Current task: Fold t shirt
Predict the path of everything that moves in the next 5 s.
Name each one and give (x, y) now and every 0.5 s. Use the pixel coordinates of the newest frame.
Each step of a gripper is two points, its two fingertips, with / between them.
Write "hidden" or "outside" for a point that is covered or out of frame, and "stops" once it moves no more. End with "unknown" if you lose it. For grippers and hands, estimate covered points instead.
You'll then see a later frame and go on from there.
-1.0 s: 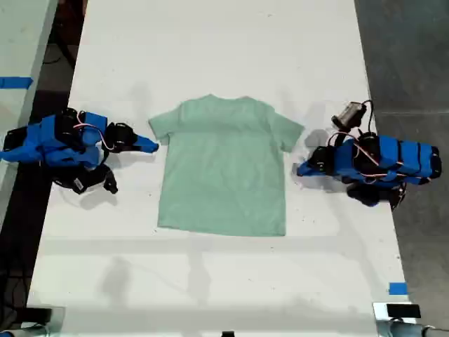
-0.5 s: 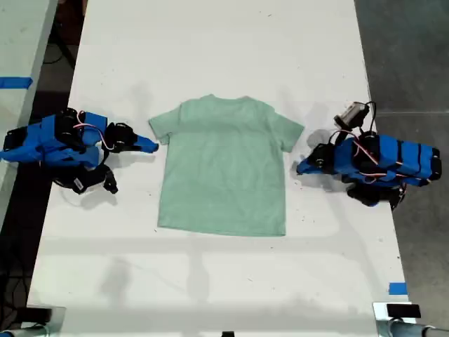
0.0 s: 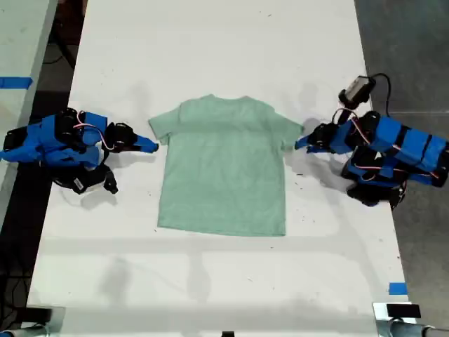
robot's right gripper: (306, 149)/(313, 153) (312, 122)/(325, 127) (311, 123)/(322, 128) (310, 120)/(312, 121) (258, 119)/(259, 120) (240, 128)/(253, 129) (295, 134)/(296, 135) (302, 165)/(303, 165) stops

